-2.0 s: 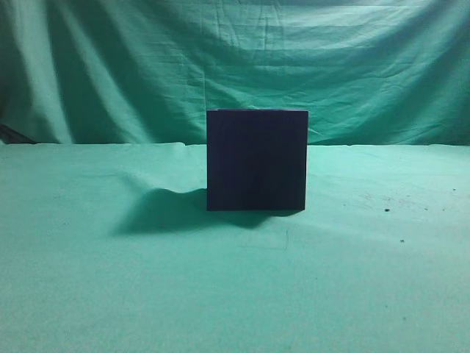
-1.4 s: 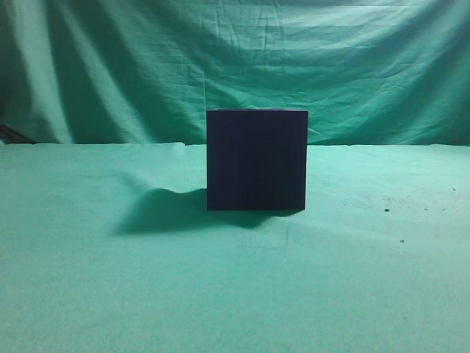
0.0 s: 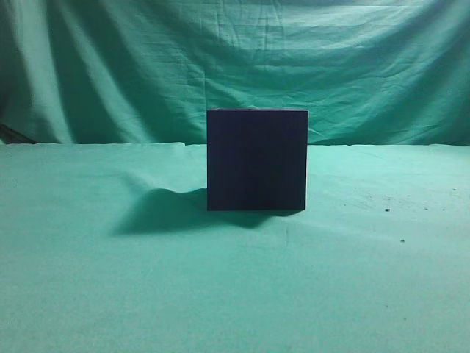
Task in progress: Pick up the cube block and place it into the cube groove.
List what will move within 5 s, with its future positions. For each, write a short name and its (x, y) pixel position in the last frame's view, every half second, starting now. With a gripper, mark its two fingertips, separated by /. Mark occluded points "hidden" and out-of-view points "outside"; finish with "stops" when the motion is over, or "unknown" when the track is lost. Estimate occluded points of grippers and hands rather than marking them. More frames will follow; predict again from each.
dark purple cube block: hidden hidden hidden hidden hidden hidden hidden (292, 0) (263, 9) (267, 39) (264, 68)
robot gripper: outside outside outside outside outside outside outside outside outside (267, 37)/(269, 35) (262, 61)/(265, 59)

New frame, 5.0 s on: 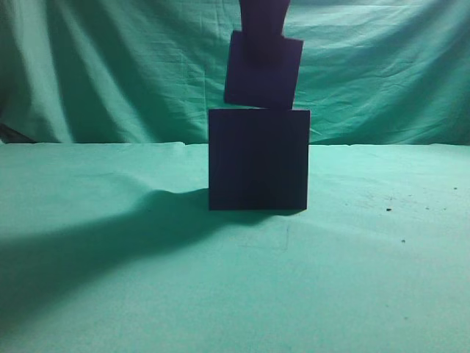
dark purple cube block: (264, 71) (259, 84) (259, 108) hidden hidden hidden hidden hidden hidden hidden hidden
robot gripper: (261, 63)/(264, 61) (258, 77)/(261, 74) (254, 76)/(261, 73) outside outside outside outside outside outside outside outside

